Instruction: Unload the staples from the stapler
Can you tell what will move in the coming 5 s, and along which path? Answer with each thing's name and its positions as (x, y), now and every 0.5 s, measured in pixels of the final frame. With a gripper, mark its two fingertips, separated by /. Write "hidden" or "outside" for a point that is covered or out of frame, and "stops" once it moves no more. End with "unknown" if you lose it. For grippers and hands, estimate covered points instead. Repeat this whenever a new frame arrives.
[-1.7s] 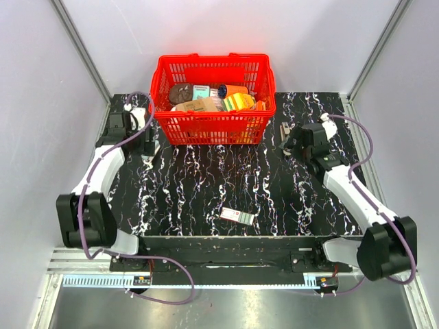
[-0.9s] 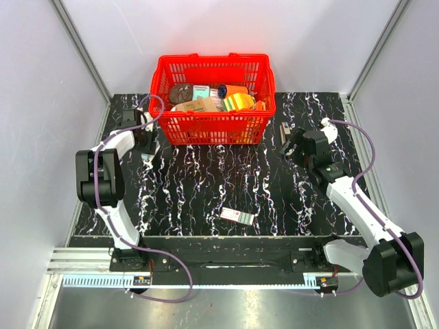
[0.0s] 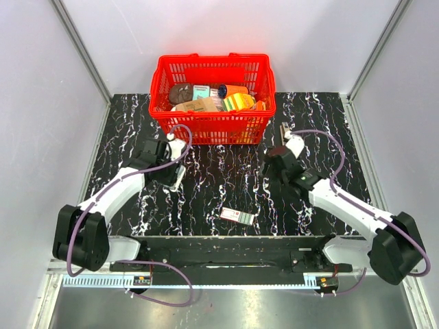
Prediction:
light blue stapler: (177, 178) (182, 185) (182, 185) (182, 185) (182, 185) (182, 185) (182, 187) (179, 186) (175, 184) (171, 180) (168, 179)
left gripper: (172, 184)/(180, 173) (184, 190)/(196, 173) (157, 183)/(163, 164) (141, 183)/(145, 162) (140, 187)/(143, 165) (139, 189)/(143, 168) (140, 191)/(144, 169) (145, 197)/(151, 177) (151, 205)/(160, 188) (157, 204)/(164, 189) (154, 196)/(161, 183)
right gripper: (265, 163)/(265, 176) (241, 173)/(240, 187) (191, 162)/(198, 180) (159, 156)/(172, 178) (156, 159)/(169, 180) (156, 163)/(170, 183) (168, 177)/(182, 186) (174, 182)/(185, 189) (173, 177)/(179, 190) (172, 174)/(176, 187) (171, 172)/(173, 186)

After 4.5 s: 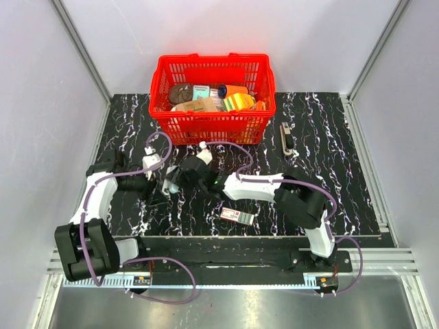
light blue stapler: (171, 180) (167, 179) (168, 180) (171, 182) (174, 184) (180, 185) (176, 178) (179, 183) (182, 193) (180, 197) (180, 197)
left gripper: (157, 204)/(164, 188) (154, 196)/(161, 183) (155, 192)/(162, 180) (159, 186)/(165, 175) (164, 181)/(169, 172) (172, 180)/(175, 172) (169, 182)/(173, 173) (158, 185)/(166, 175) (147, 177)/(158, 169) (143, 169)/(154, 160) (139, 168)/(149, 157)
right gripper: (171, 173)/(176, 187) (171, 172)/(173, 186) (175, 172)/(173, 186) (178, 171)/(176, 187) (181, 173)/(179, 189) (185, 175)/(185, 191) (182, 169)/(184, 183) (179, 176)/(186, 183) (176, 189)/(188, 190) (179, 193)/(198, 192) (236, 156)/(254, 158)

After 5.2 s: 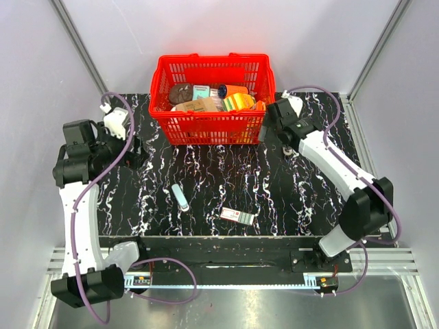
black and beige stapler: (287, 138) (287, 138) (287, 139) (287, 143) (280, 165) (251, 180) (234, 175) (224, 173) (222, 170) (226, 166) (226, 165)
left gripper: (136, 168)/(147, 156) (137, 168)/(147, 156) (139, 168)/(149, 156) (147, 171)/(158, 158) (170, 180)/(182, 164) (185, 191)/(201, 174) (198, 196)/(213, 179) (204, 199)/(218, 180) (208, 195)/(221, 177) (211, 188)/(222, 172) (213, 187)/(223, 170)
right gripper: (262, 139)/(280, 142) (275, 138)/(292, 141) (280, 134)/(294, 136) (283, 139)/(292, 140) (278, 158)/(285, 162) (255, 173)/(256, 188) (238, 171)/(239, 186) (228, 169)/(232, 184) (226, 170)/(228, 185) stops

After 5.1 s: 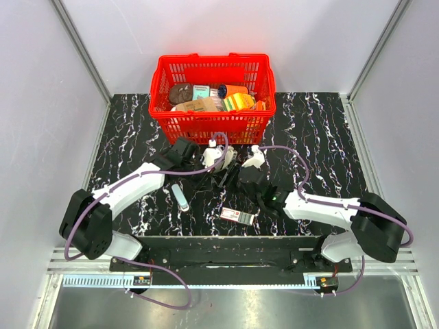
black and beige stapler: (226, 165) (229, 165) (232, 169) (235, 176) (236, 183) (239, 176) (250, 165) (268, 167) (271, 165) (274, 165) (274, 165)
left gripper: (213, 187)/(224, 170) (213, 185)/(225, 169) (219, 181)/(229, 167) (228, 178)/(233, 168) (230, 182)/(233, 173) (233, 174)/(236, 164) (224, 175)/(230, 163) (198, 184)/(210, 171) (175, 192)/(187, 184) (171, 195)/(183, 191) (167, 198)/(179, 193)
right gripper: (226, 172)/(228, 187) (229, 174)/(231, 189) (233, 177)/(234, 193) (238, 182)/(238, 198) (240, 187)/(242, 203) (242, 182)/(243, 199) (251, 172)/(253, 183) (263, 169)/(273, 171) (263, 166)/(275, 169) (253, 168)/(268, 173) (228, 181)/(242, 184)

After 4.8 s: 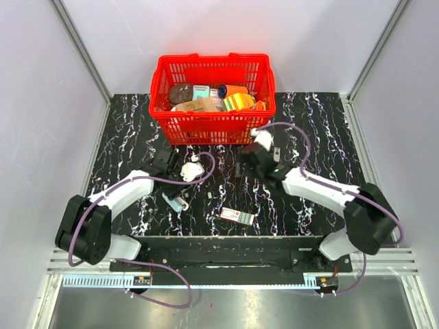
left gripper: (169, 198)/(182, 194) (163, 197)/(176, 191) (158, 183)/(171, 171) (158, 183)/(171, 170) (157, 185)/(170, 173) (155, 189)/(167, 177) (178, 190)/(190, 177) (200, 193)/(212, 182) (218, 197)/(231, 189) (225, 203)/(238, 195) (215, 204)/(228, 195)
right gripper: (237, 175)/(252, 179) (213, 189)/(227, 191) (203, 199)/(216, 195) (206, 198)/(213, 195) (207, 197)/(212, 195) (212, 198)/(217, 196) (232, 203)/(237, 203) (244, 208)/(248, 208) (251, 211)/(256, 211) stops

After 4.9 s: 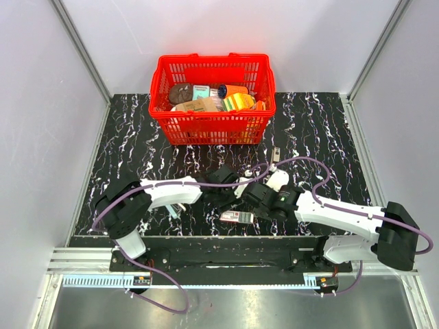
left gripper: (221, 210)/(234, 203) (201, 187)/(213, 174) (181, 163)/(193, 145) (177, 167)/(188, 149) (175, 176)/(185, 159) (175, 177)/(186, 160) stops
right gripper: (254, 213)/(259, 213) (247, 212)/(252, 212) (240, 211)/(245, 211) (240, 213)/(245, 213) (241, 217)/(246, 216) (240, 219)/(245, 218) (240, 219)/(245, 219) (241, 219)/(245, 219) (240, 219)/(245, 219) (240, 219)/(246, 218) (242, 217)/(249, 217)

